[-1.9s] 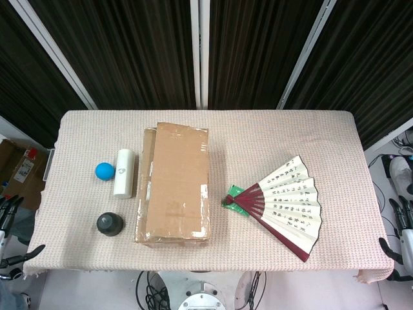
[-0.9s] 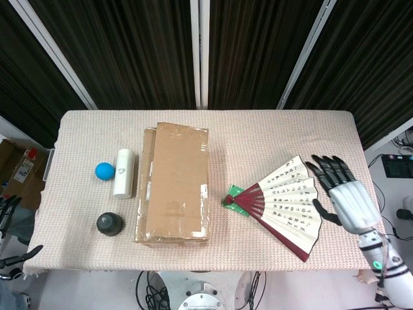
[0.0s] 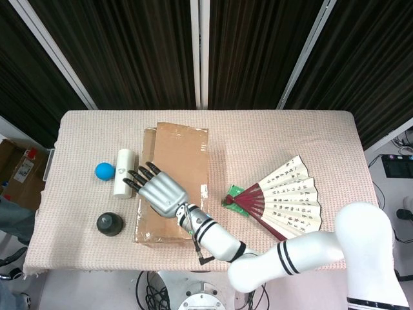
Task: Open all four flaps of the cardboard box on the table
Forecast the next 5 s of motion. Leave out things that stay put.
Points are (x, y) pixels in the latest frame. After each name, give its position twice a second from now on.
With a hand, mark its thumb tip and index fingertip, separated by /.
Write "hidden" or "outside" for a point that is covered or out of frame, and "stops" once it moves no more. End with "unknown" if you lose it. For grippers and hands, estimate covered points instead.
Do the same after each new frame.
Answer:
cardboard box: (173, 185) (174, 185) (176, 184) (179, 183) (192, 185) stops
left hand: (26, 248)/(1, 203) (19, 249)/(0, 205) (23, 248)/(0, 204) (26, 247)/(0, 203) (40, 243)/(17, 195) (85, 220)/(79, 168) (166, 214)/(186, 176) (203, 208)/(232, 182) (205, 201)/(221, 185) (203, 196)/(212, 187) (197, 192)/(206, 183)
right hand: (152, 207)/(124, 180) (146, 207)/(124, 188) (151, 201)/(145, 183) (181, 185)/(173, 174) (265, 164)/(259, 171) (327, 174)/(323, 134) outside outside outside outside outside

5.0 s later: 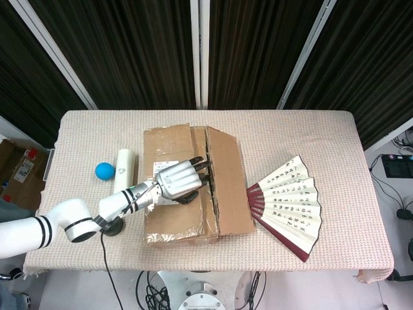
cardboard box: (192, 185) (192, 184) (192, 183) (186, 183) (181, 187) (181, 187) (181, 187) (180, 186) (180, 185) (180, 181) (180, 179)
left hand: (197, 192)/(206, 183) (188, 186)/(196, 179) (166, 176)/(171, 169) (123, 169)/(134, 170) (86, 162)/(98, 146) (143, 177)/(158, 144) (175, 181)/(191, 141) (176, 176)/(193, 130) (172, 155)/(187, 107) (169, 120)/(179, 77) (168, 111)/(175, 68)
right hand: outside (407, 238)/(412, 205) (401, 238)/(412, 201) (392, 236)/(412, 198) (383, 235)/(409, 200) (391, 235)/(411, 199) (396, 235)/(412, 199) (397, 234)/(412, 198) (397, 235)/(412, 199) (404, 236)/(412, 202) (404, 235)/(412, 201)

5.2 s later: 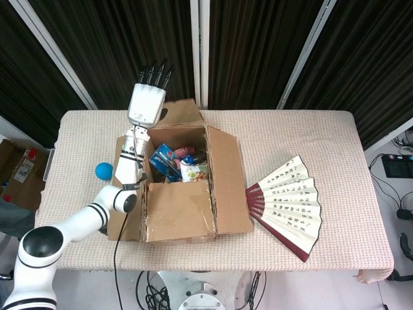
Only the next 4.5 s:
cardboard box: (180, 180) (180, 185) (180, 185) (180, 185) (180, 185) (180, 187) (180, 189) (180, 195) stops
left hand: (166, 110)/(173, 67) (166, 142)/(173, 98) (171, 178)/(177, 142) (192, 189)/(190, 174) (192, 189)/(188, 179) (196, 185)/(197, 170) (193, 201)/(199, 184) (184, 228)/(192, 207) (154, 196)/(158, 167) (79, 222)/(66, 174)
right hand: (403, 234)/(412, 199) (387, 227)/(411, 192) (392, 226)/(409, 192) (407, 227)/(412, 195) (406, 226)/(412, 195) (403, 225)/(412, 194) (400, 224)/(412, 192) (398, 225)/(412, 193) (402, 229)/(412, 196) (408, 243)/(412, 210)

